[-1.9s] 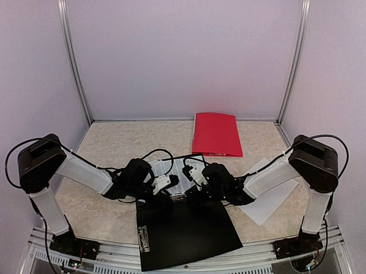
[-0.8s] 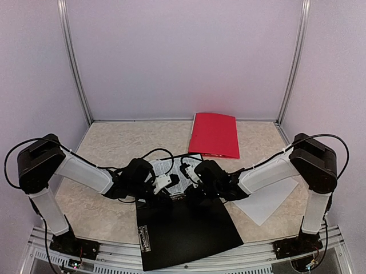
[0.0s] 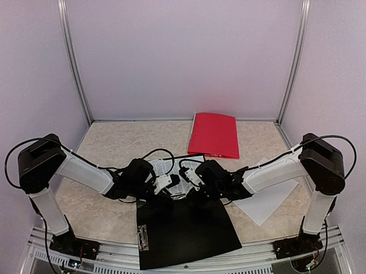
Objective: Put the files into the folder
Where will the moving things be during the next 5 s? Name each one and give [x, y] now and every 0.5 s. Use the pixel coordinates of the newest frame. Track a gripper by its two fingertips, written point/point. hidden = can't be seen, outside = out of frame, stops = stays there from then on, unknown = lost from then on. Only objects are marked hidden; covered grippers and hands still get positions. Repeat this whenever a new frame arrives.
robot's right gripper: [189, 200]/[189, 200] [189, 200]/[189, 200] [190, 199]/[190, 199] [190, 199]/[190, 199] [190, 196]/[190, 196] [190, 194]/[190, 194] [188, 191]/[188, 191] [188, 192]/[188, 192] [189, 193]/[189, 193] stops

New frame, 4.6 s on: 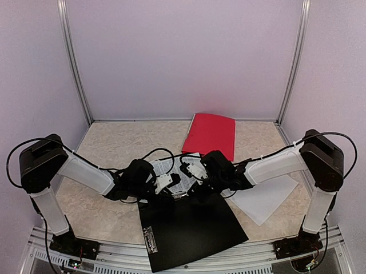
robot's right gripper: [189, 195]/[189, 195] [189, 195]/[189, 195] [190, 195]/[190, 195] [190, 196]/[190, 196] [188, 197]/[188, 197] [190, 199]/[190, 199] stops

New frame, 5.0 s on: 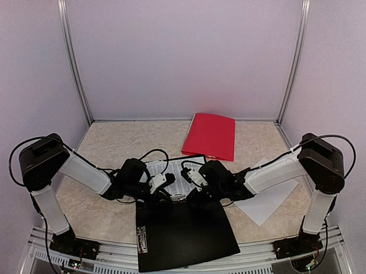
black clip folder: [180, 212] [180, 212] [180, 212] [179, 210] [175, 208] stops
printed paper sheet: [178, 179] [178, 178] [178, 178] [183, 178] [195, 181] [203, 182] stops
robot's left gripper: [169, 196]/[170, 199] [169, 196]/[170, 199] [168, 195]/[170, 198] [170, 193]/[171, 197] [160, 180]/[160, 181] [159, 180]/[160, 181] [157, 174]/[160, 178] [156, 169]/[161, 174] [143, 159]/[153, 164] [142, 159]/[155, 164] [144, 160]/[156, 165]
robot's right gripper: [189, 201]/[189, 201] [190, 202]/[190, 202] [189, 202]/[189, 202] [191, 202]/[191, 202] [190, 218]/[190, 218] [193, 219]/[195, 218] [200, 220]/[203, 217] [192, 207]/[197, 201] [173, 186]/[182, 182] [177, 196]/[188, 190] [171, 191]/[181, 186]

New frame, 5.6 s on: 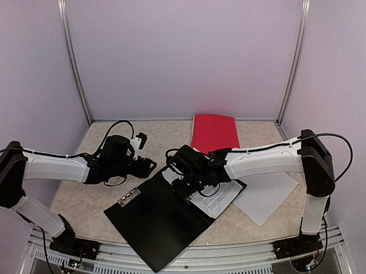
robot's left gripper: [143, 160]/[156, 164] [143, 160]/[155, 164] [143, 161]/[155, 165] [143, 162]/[156, 167] [144, 163]/[156, 168] [149, 165]/[160, 171] [152, 166]/[163, 172] [152, 166]/[163, 173] [153, 166]/[164, 173] [154, 167]/[164, 174] [158, 182]/[164, 192]
robot's right gripper: [175, 191]/[180, 189] [178, 191]/[180, 190] [181, 193]/[182, 192] [185, 198]/[186, 197] [186, 200]/[187, 199] [187, 202]/[189, 202] [186, 202]/[187, 201] [185, 202]/[186, 201] [185, 204]/[186, 204] stops

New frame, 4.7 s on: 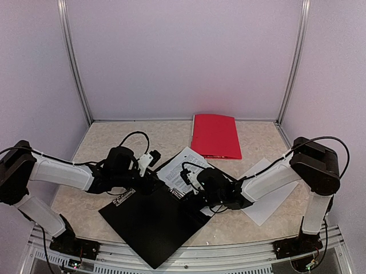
black clip folder: [170, 204] [173, 210] [177, 215] [179, 217] [179, 217] [180, 218] [180, 219] [183, 221] [187, 223] [189, 222] [192, 222]
printed paper sheet: [199, 180] [198, 180] [201, 182] [201, 183] [201, 183] [200, 183] [199, 183] [196, 183] [191, 185] stops
robot's left gripper: [156, 175]/[164, 183] [161, 184]/[164, 195] [168, 190]/[168, 203] [177, 191]/[176, 203] [183, 195]/[181, 205] [182, 198]/[181, 203] [182, 198]/[181, 203] [183, 200]/[182, 205] [181, 205]/[180, 210] [181, 209]/[180, 211] [180, 211]/[180, 211]
robot's right gripper: [183, 205]/[184, 204] [186, 206]/[187, 205] [193, 207]/[193, 206] [194, 207]/[195, 207] [195, 207]/[195, 207] [195, 207]/[195, 207] [195, 207]/[196, 206] [197, 208]/[197, 207] [197, 209]/[197, 208] [197, 208]/[198, 208] [198, 207]/[198, 206]

